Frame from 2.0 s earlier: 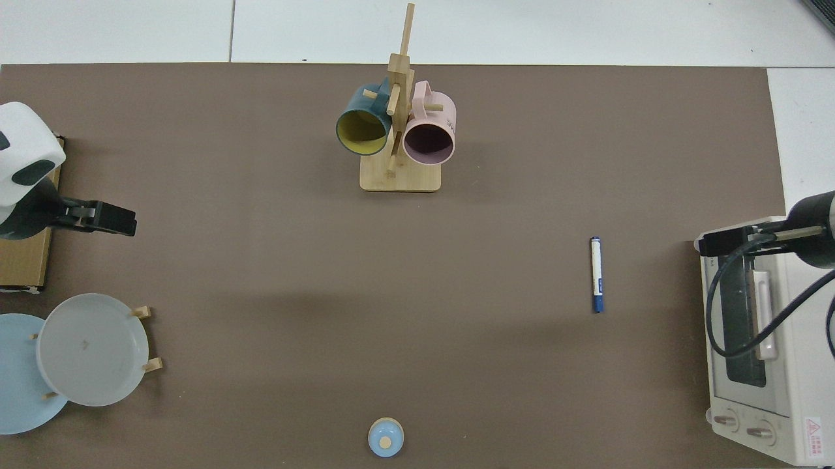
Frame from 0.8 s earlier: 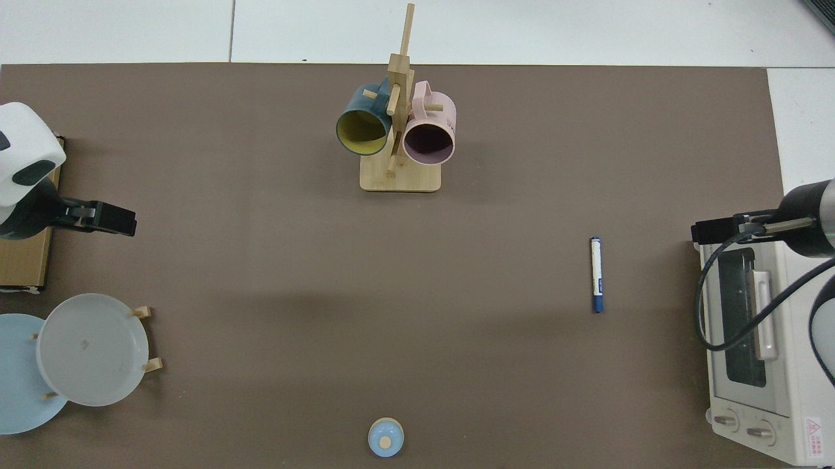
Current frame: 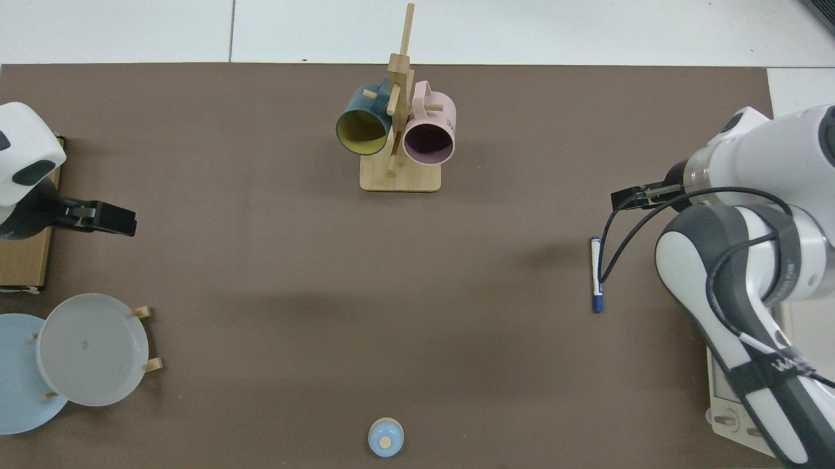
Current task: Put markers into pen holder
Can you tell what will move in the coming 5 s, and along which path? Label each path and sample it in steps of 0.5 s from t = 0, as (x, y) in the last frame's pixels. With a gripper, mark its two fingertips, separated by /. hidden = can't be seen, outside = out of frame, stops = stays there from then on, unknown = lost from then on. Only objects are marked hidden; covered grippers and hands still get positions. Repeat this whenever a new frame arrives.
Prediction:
white marker with blue cap: (596, 275) (596, 275) (596, 275) (596, 275) (596, 275) (594, 275) (510, 254) (449, 251) (390, 256) (338, 265) (321, 267)
robot's left gripper: (131, 229)/(64, 223) (131, 229)/(65, 223) (132, 229)/(65, 223) (131, 229)/(64, 224) (132, 230)/(65, 224) (136, 239)/(70, 234) (133, 257)/(82, 224) (131, 261)/(112, 201) (170, 254)/(159, 184) (212, 255)/(207, 178) (246, 281)/(246, 205)
robot's right gripper: (651, 205)/(601, 208) (625, 242)/(580, 239) (625, 254)/(581, 250) (624, 260)/(584, 256) (603, 263)/(589, 260) (595, 259)/(587, 256) (533, 241)/(527, 234) (472, 247)/(469, 235) (406, 259)/(406, 246) (349, 276)/(350, 263) (344, 279)/(345, 266)

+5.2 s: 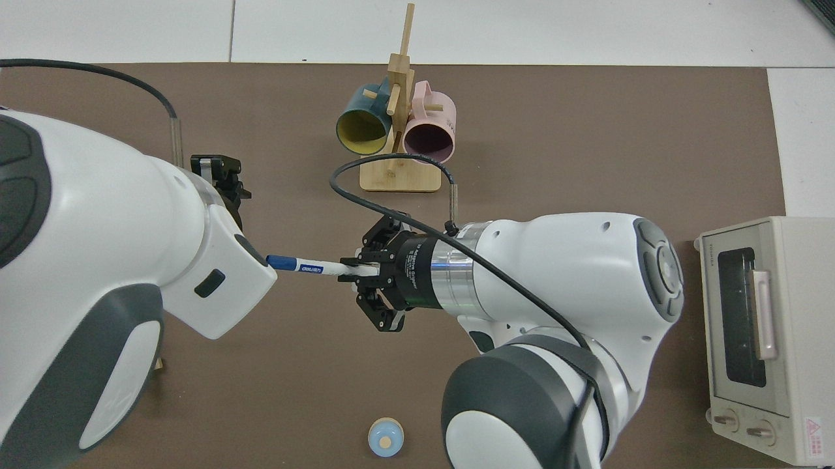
white marker with blue cap: (321, 266) (322, 264) (321, 268) (286, 262) (215, 248) (102, 237) (27, 234) hidden hidden hidden hidden
robot's left gripper: (248, 294)/(249, 219) (278, 308)/(279, 234) (297, 275)/(297, 260) (293, 276)/(294, 262) (170, 256)/(168, 242) (6, 253)/(1, 241) outside outside outside outside outside
robot's right gripper: (345, 277)/(347, 265) (345, 277)/(347, 265) (343, 280)/(344, 268) (348, 292)/(350, 252) (441, 317)/(420, 251) (590, 294)/(541, 251) (689, 256)/(631, 242) (722, 226)/(656, 225) (740, 219)/(669, 218) (786, 227)/(710, 222) (788, 227)/(712, 222)

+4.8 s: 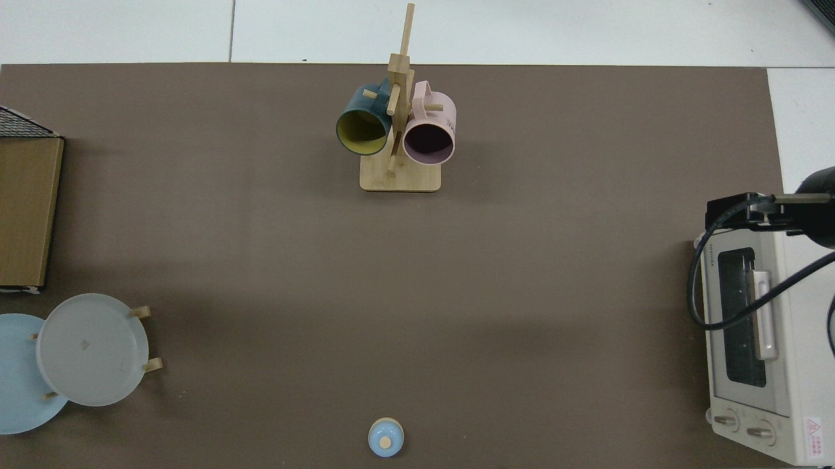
robot's left gripper: outside outside (56, 240)/(20, 189) (202, 222)/(143, 203) (143, 214)/(83, 210) (144, 218)/(74, 217) (112, 222)/(43, 219) (110, 221)/(42, 216) (115, 224)/(48, 219) (114, 242)/(46, 237) (114, 243)/(45, 239)
robot's right gripper: (787, 227)/(711, 222) (788, 227)/(712, 222) (768, 232)/(696, 226) (772, 237)/(702, 229) stops

